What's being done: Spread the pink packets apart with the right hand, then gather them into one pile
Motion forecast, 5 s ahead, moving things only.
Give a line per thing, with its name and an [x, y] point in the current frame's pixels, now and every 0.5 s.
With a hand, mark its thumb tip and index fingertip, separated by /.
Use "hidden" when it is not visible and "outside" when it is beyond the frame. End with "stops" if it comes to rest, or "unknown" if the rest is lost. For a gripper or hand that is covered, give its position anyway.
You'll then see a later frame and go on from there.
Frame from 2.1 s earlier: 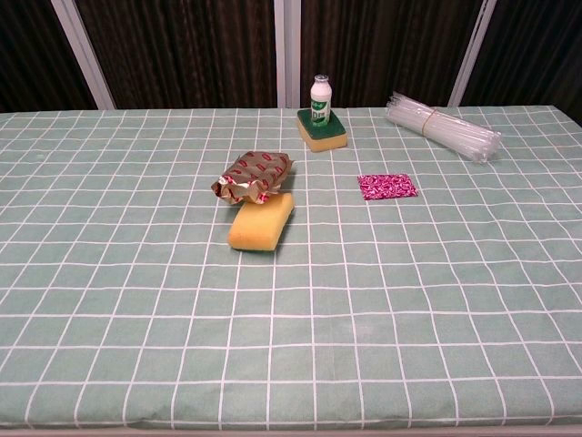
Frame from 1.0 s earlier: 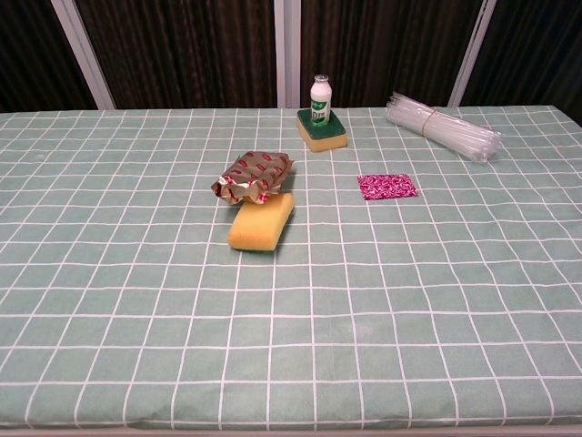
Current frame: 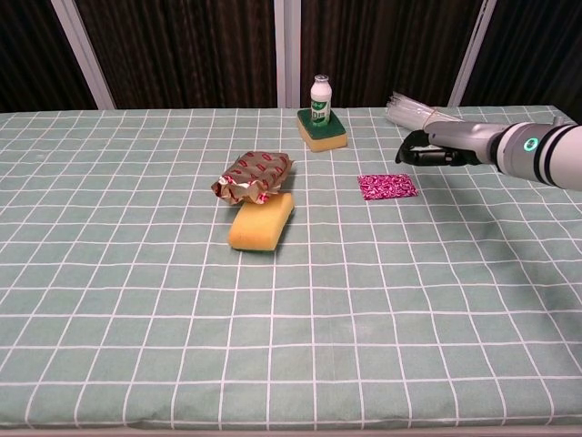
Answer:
pink patterned packet: [387, 187] [387, 187] [395, 193] [406, 207] [408, 210] [408, 210] [413, 217] [420, 225] stops
pink patterned packet: [387, 187] [387, 187] [390, 190] [393, 193] [394, 194] [394, 194] [399, 201] [404, 209] stops
right robot hand: [402, 156]/[397, 162] [382, 169]/[378, 175] [385, 183]/[382, 188] [421, 194]/[414, 200] [412, 183]/[407, 187] [392, 183]/[390, 187] [394, 193]/[391, 198] [409, 199]/[405, 205] [416, 196]/[412, 201] [406, 200]/[402, 205] [417, 203]/[412, 208]

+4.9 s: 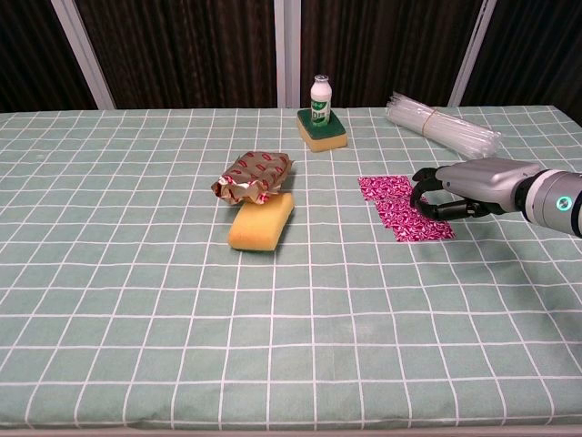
pink patterned packet: [423, 227] [425, 229] [432, 240] [434, 244] stops
right robot hand: [417, 201]/[412, 207] [415, 208]/[411, 214] [428, 219]/[421, 222] [437, 206]/[426, 208] [440, 191]/[419, 160] [415, 188]/[392, 156] [401, 195]/[379, 165] [395, 199]/[376, 171] [393, 200]/[375, 174] [390, 199]/[375, 175] [401, 194]/[384, 169]

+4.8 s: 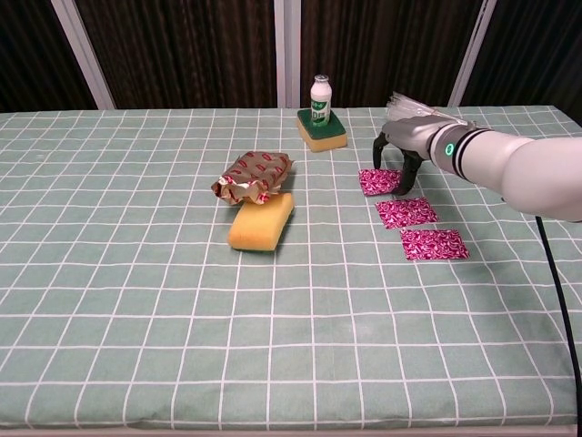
pink patterned packet: [386, 182] [403, 185] [424, 207] [435, 238] [430, 240] stops
right robot hand: [393, 192]/[377, 168] [413, 196]/[394, 170] [436, 219]/[415, 190] [448, 251]/[427, 220] [438, 255]/[418, 223] [438, 244]/[415, 208] [423, 218]/[405, 185] [414, 224]/[398, 192] [413, 227]/[398, 197] [416, 224]/[401, 195] [421, 220]/[404, 191]

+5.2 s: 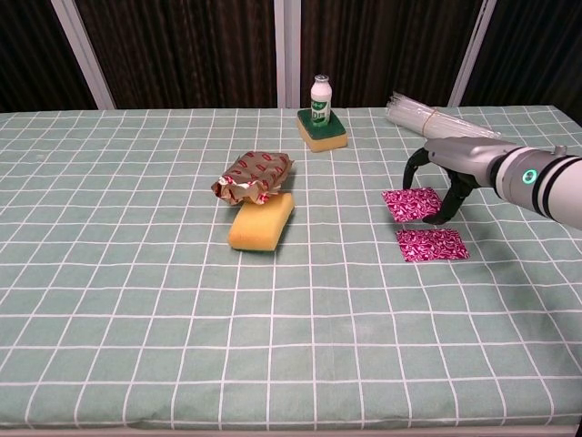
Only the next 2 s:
pink patterned packet: [414, 204] [431, 234] [431, 243] stops
right robot hand: [424, 219]/[406, 189] [442, 249]/[423, 218] [444, 260]/[426, 228] [440, 258]/[422, 225] [506, 183]/[494, 115]

